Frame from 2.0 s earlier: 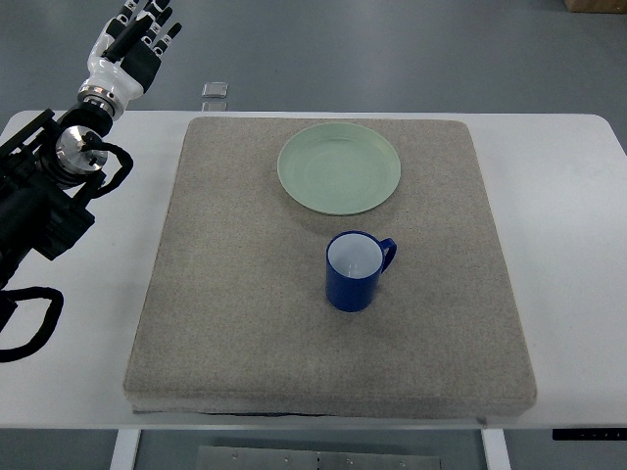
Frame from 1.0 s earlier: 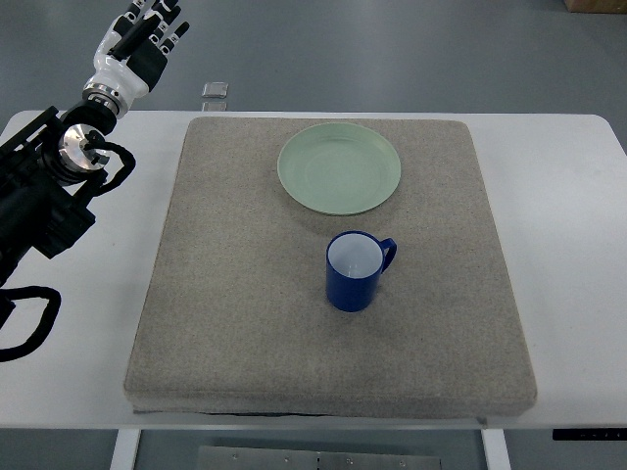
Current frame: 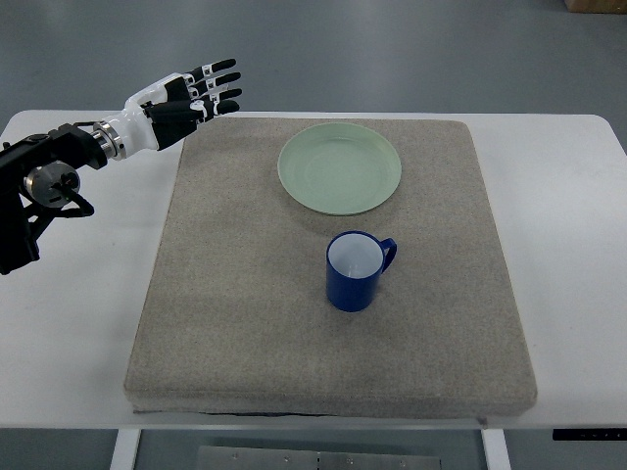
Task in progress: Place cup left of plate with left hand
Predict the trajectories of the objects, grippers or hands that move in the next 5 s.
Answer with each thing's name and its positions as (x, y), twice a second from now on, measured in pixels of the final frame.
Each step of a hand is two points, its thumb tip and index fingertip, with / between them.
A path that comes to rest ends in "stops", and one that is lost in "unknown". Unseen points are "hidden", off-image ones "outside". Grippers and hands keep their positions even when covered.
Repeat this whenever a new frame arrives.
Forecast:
black and white robot hand: (216, 106)/(235, 62) (222, 94)/(246, 52) (281, 134)/(297, 78) (271, 201)/(301, 139) (253, 256)/(288, 192) (265, 283)/(307, 216) (277, 290)/(320, 218) (298, 294)/(338, 224) (312, 295)/(350, 225) (326, 289)/(357, 219) (335, 290)/(365, 221)

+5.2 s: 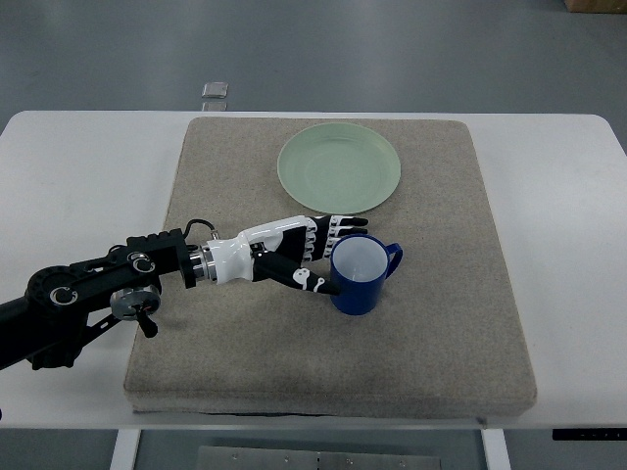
blue mug with white interior: (361, 274) (361, 274) (361, 280) (361, 284) (358, 266) (341, 224) (287, 158) (238, 134) (218, 139) (218, 144) (219, 147)
black and white robot hand: (339, 291)/(367, 221) (345, 293)/(375, 223) (351, 297)/(381, 237) (355, 293)/(382, 244) (354, 272)/(378, 225) (340, 230)/(357, 183) (293, 160)/(293, 114) (246, 135)/(237, 91) (228, 140)/(216, 96) (229, 143)/(215, 101) (231, 146)/(216, 104)

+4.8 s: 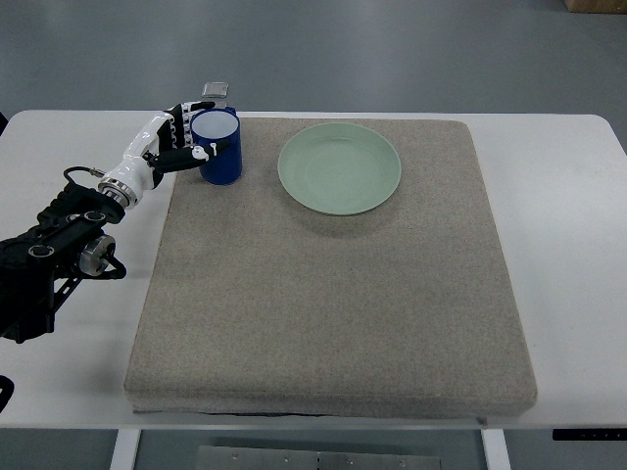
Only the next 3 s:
black and white robot hand: (229, 145)/(215, 104) (233, 147)/(218, 105) (234, 151)/(209, 93) (206, 97)/(171, 37) (142, 28)/(111, 11) (106, 0)/(86, 0) (106, 0)/(94, 0)

